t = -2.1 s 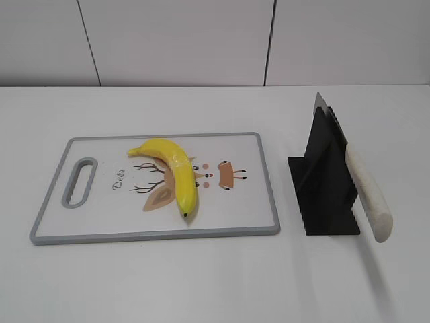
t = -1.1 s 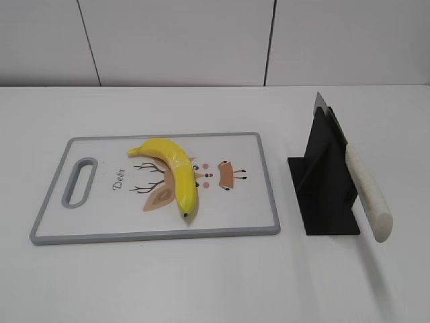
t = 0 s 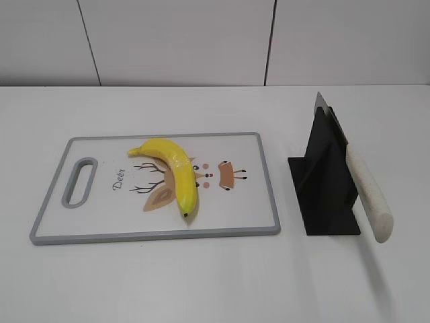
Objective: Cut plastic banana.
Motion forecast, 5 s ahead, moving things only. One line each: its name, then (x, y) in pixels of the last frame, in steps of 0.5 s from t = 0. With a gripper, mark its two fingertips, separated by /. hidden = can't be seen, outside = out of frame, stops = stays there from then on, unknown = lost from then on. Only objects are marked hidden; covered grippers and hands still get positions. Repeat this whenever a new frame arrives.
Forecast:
toy cleaver with white handle: (351, 162) (351, 162) (351, 162) (351, 162) (351, 162) (351, 161) (357, 151) (373, 123) (377, 71) (363, 8) (274, 67)
robot's right gripper: outside outside (407, 156)/outside (353, 197)/(399, 197) (347, 213)/(375, 214) (351, 214)/(364, 215) (358, 199)/(372, 200) (384, 176)/(399, 177) (406, 111)/(422, 112) (395, 63)/(406, 58) (332, 97)/(334, 90)

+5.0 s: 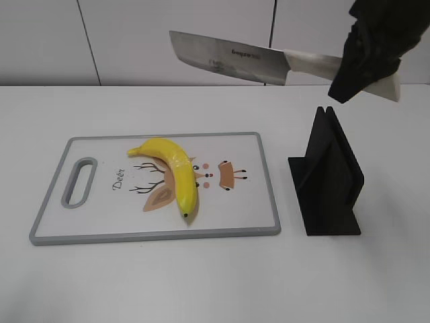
toy cleaver with white handle: (279, 67) (223, 83) (195, 103) (193, 115) (193, 134) (193, 152) (193, 122) (192, 101) (195, 94) (212, 66) (239, 41)
robot's left gripper: outside (32, 47)/(43, 82) (125, 74)/(128, 102) (133, 106)/(133, 108) (142, 130)/(142, 131) (157, 165)/(157, 165) (151, 135)/(151, 135) (142, 106)/(142, 108) (151, 56)/(162, 90) outside/(98, 9) outside/(12, 36)
robot's right gripper: (337, 97)/(340, 90) (276, 103)/(276, 96) (263, 117)/(261, 110) (256, 122)/(254, 115) (252, 139)/(251, 132) (257, 167)/(255, 161) (260, 130)/(258, 123) (260, 111)/(258, 103) (260, 110)/(258, 103) (266, 90)/(268, 83) (267, 73)/(275, 71)

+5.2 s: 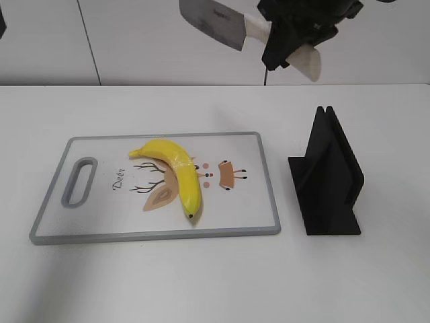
toy cleaver with white handle: (249, 34) (291, 62) (352, 93) (380, 96) (378, 105) (362, 123) (355, 136) (351, 146) (348, 154) stops
robot's right gripper: (270, 64)/(279, 63) (304, 99)/(315, 100) (361, 135)/(375, 137) (384, 131)/(400, 133) (379, 144)/(394, 146) (363, 156)/(377, 157) (355, 171)/(369, 172) (343, 171)/(373, 172) (336, 167)/(382, 166) (374, 159)/(423, 154) outside

